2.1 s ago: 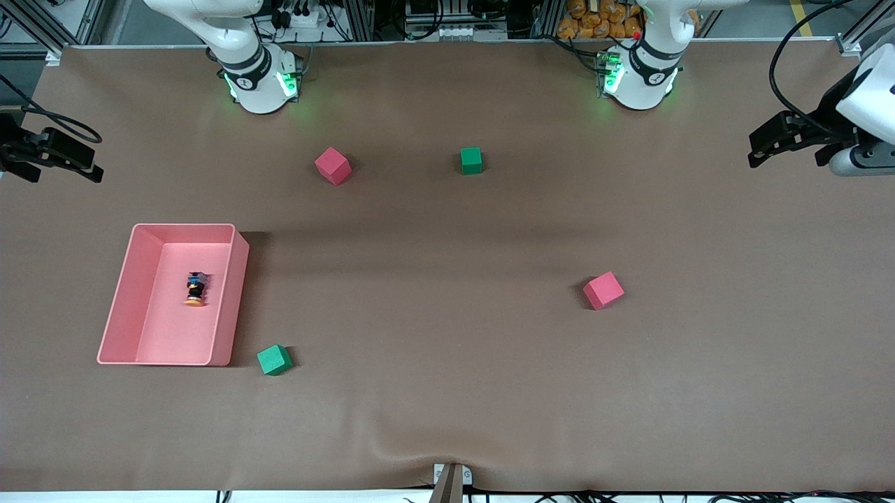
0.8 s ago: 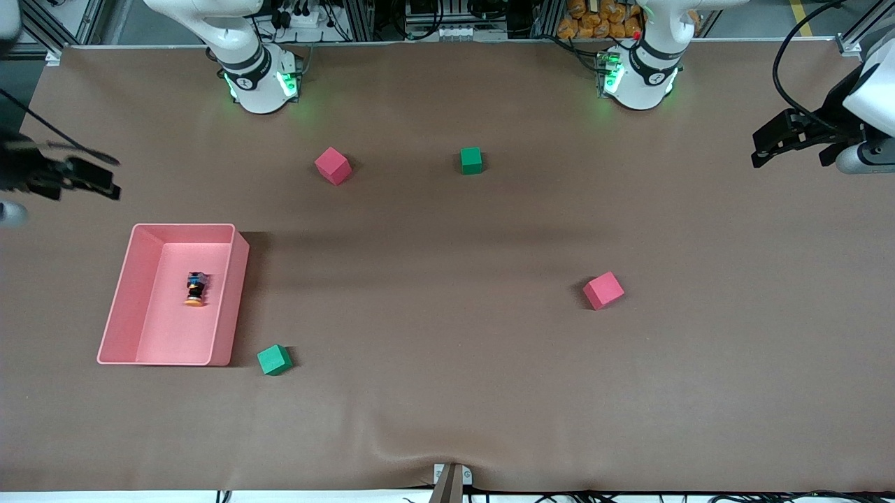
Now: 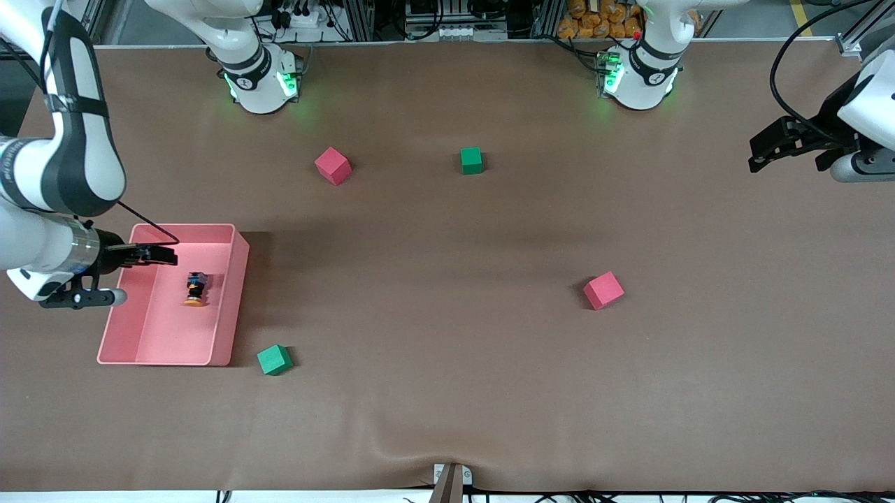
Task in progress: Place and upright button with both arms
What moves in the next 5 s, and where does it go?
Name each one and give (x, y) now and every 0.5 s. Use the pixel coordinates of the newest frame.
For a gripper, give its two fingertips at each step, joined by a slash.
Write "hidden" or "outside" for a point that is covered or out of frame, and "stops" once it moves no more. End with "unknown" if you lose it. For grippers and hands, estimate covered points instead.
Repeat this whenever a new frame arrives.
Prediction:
orange-capped push button: (196, 288) (196, 288) (196, 288) (196, 288) (196, 288) (191, 289) (182, 287) (194, 273) (299, 254) (402, 258) (454, 258)
robot's right gripper: (131, 262)/(173, 260) (152, 274)/(190, 271) (166, 282)/(201, 281) (173, 290)/(207, 289) (181, 292)/(211, 291) (190, 293)/(201, 293) (179, 290)/(191, 289) (190, 275)/(203, 274) (297, 259)/(312, 260) (405, 263)/(419, 262) (465, 259)/(478, 258)

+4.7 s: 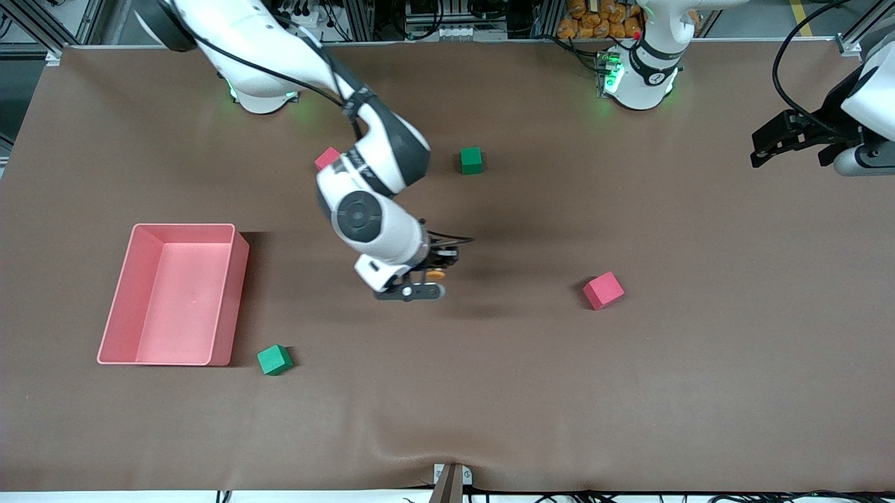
orange-capped push button: (436, 260) (465, 256) (494, 253) (495, 253) (495, 253) (495, 253) (495, 253) (495, 253) hidden hidden hidden
robot's left gripper: (755, 163)/(819, 160) (753, 164)/(816, 162) (725, 183)/(783, 182) (673, 200)/(725, 202) (632, 208)/(679, 210) (597, 222)/(641, 226) (521, 252)/(562, 256) (485, 253)/(523, 254) (479, 247)/(511, 246) (480, 245)/(509, 244) (483, 243)/(503, 242)
robot's right gripper: (429, 264)/(443, 264) (478, 258)/(490, 258) (487, 257)/(500, 256) (488, 258)/(501, 257) (474, 261)/(508, 258) (429, 265)/(469, 267) (348, 261)/(391, 272) (288, 264)/(334, 274) (234, 260)/(281, 274) (197, 254)/(243, 267) (158, 236)/(204, 249)

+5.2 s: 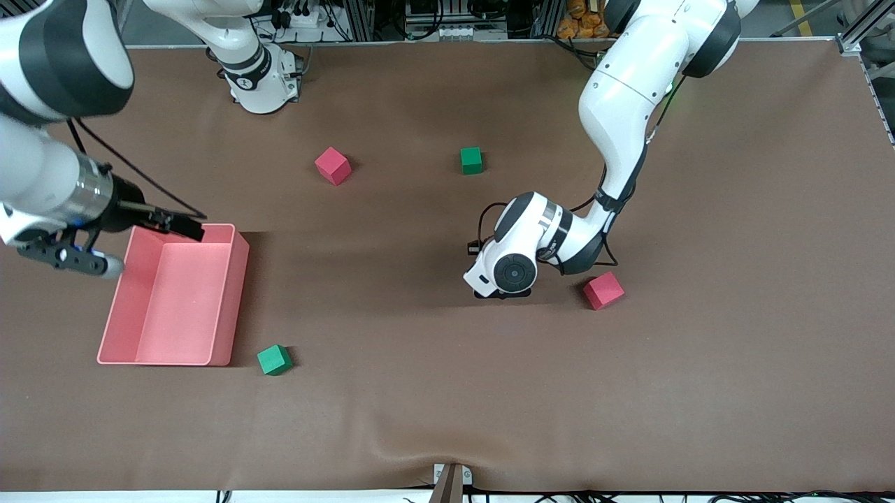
robot's left gripper: (486, 243)/(498, 242) (474, 249)/(487, 247) (438, 256)/(452, 254) (414, 255)/(428, 251) (398, 256)/(412, 253) (412, 261)/(425, 258) (419, 264)/(431, 261) (421, 264)/(433, 261) (422, 262)/(434, 259) (413, 259)/(441, 252) (397, 224)/(429, 212)
robot's right gripper: (152, 223)/(199, 235) (130, 198)/(178, 208) (109, 199)/(160, 205) (87, 193)/(141, 198) (62, 188)/(119, 193) stops

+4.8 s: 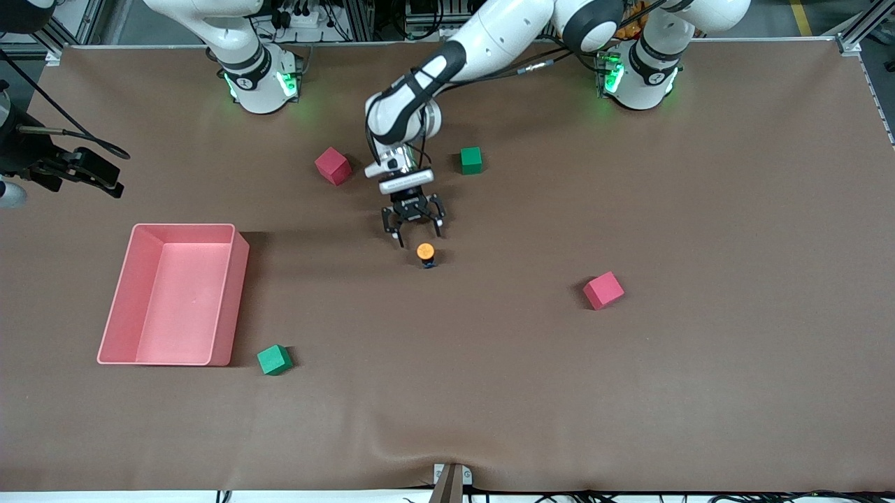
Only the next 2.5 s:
robot's left gripper: (403, 246)/(437, 236) (385, 192)/(418, 177) (380, 162)/(416, 139) (459, 209)/(493, 177) (614, 278)/(652, 244) (739, 243)/(791, 223)

